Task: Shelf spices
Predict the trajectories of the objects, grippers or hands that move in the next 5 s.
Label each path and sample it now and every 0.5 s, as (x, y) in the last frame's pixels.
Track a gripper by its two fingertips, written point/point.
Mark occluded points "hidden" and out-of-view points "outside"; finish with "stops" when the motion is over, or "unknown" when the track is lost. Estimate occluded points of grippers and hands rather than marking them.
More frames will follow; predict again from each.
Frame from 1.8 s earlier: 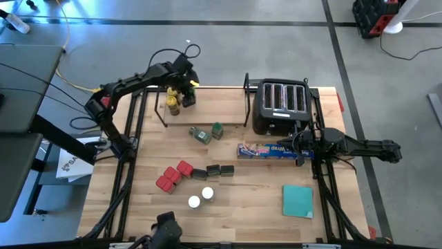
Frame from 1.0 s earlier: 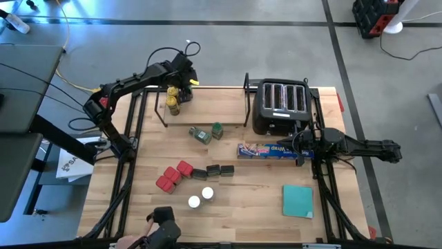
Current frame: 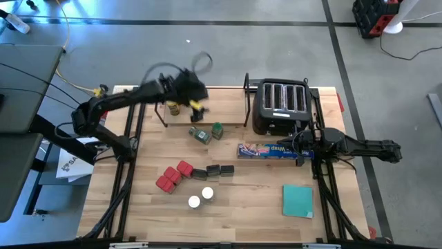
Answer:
green-capped spice jar: (217, 131) (217, 131) (217, 131) (217, 131) (214, 122) (194, 105) (191, 104) (189, 102) hidden hidden hidden
robot's left gripper: (208, 99)/(210, 110) (222, 124)/(221, 136) (219, 122)/(218, 132) (220, 123)/(218, 131) (217, 109)/(218, 119) (194, 99)/(196, 107) (189, 94)/(192, 104) (187, 92)/(189, 101) (185, 89)/(187, 94) (185, 88)/(188, 93) (192, 102)/(193, 104)

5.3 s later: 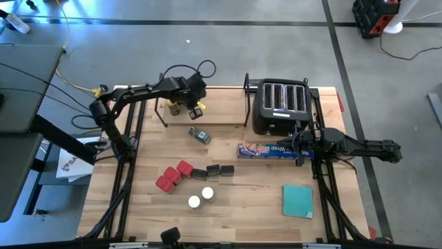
green-capped spice jar: (200, 135) (200, 135) (200, 135) (200, 135) (201, 135) (204, 139) (213, 146) (218, 152) stops
robot's left gripper: (195, 101)/(195, 102) (195, 93)/(196, 94) (211, 107)/(211, 108) (207, 134)/(207, 135) (204, 141)/(204, 142) (206, 141)/(206, 142) (206, 137)/(206, 138) (208, 136)/(208, 139) (213, 138)/(212, 150) (213, 143)/(210, 156) (213, 145)/(211, 154)

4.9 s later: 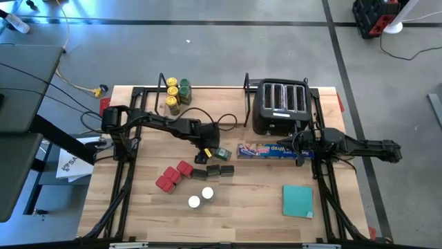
green-capped spice jar: (220, 153) (207, 151) (194, 148) (195, 152) (197, 153) (199, 151) (198, 142) (198, 135) (198, 133) (200, 139) (202, 145)
robot's left gripper: (212, 144)/(211, 155) (209, 146)/(209, 154) (182, 148)/(187, 154) (180, 150)/(188, 156) (181, 141)/(187, 151) (196, 146)/(202, 155) (197, 137)/(201, 144) (186, 135)/(192, 143) (195, 122)/(199, 126) (197, 130)/(200, 133) (203, 137)/(205, 141)

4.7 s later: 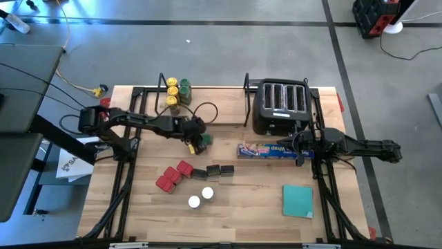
robot's left gripper: (200, 135)/(202, 138) (197, 143)/(199, 147) (190, 146)/(196, 156) (196, 144)/(201, 156) (194, 145)/(199, 154) (194, 140)/(197, 149) (199, 137)/(201, 147) (202, 139)/(203, 150) (199, 142)/(201, 150) (184, 135)/(186, 143) (181, 138)/(183, 149)

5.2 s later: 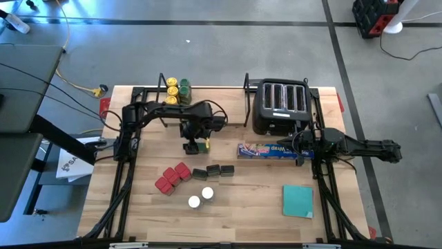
green-capped spice jar: (197, 147) (198, 148) (198, 148) (198, 148) (198, 148) (198, 148) (199, 149) (203, 144) (199, 118) (193, 112) (191, 109)
robot's left gripper: (181, 137)/(183, 148) (184, 142)/(187, 154) (185, 143)/(189, 154) (192, 141)/(195, 153) (188, 143)/(188, 155) (192, 144)/(191, 156) (193, 146)/(193, 156) (195, 142)/(196, 150) (187, 109)/(189, 117) (188, 102)/(185, 110) (187, 100)/(184, 109)

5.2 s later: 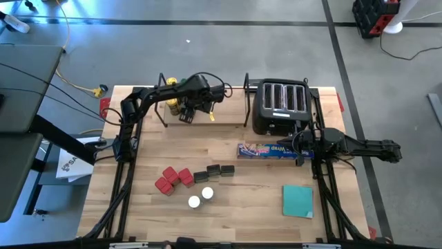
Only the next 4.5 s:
robot's left gripper: (187, 100)/(184, 110) (185, 95)/(183, 107) (197, 104)/(197, 108) (190, 98)/(190, 99) (199, 113)/(199, 113) (188, 112)/(188, 112) (179, 108)/(179, 108) (193, 120)/(193, 120) (232, 141)/(233, 142) (237, 156)/(238, 166)

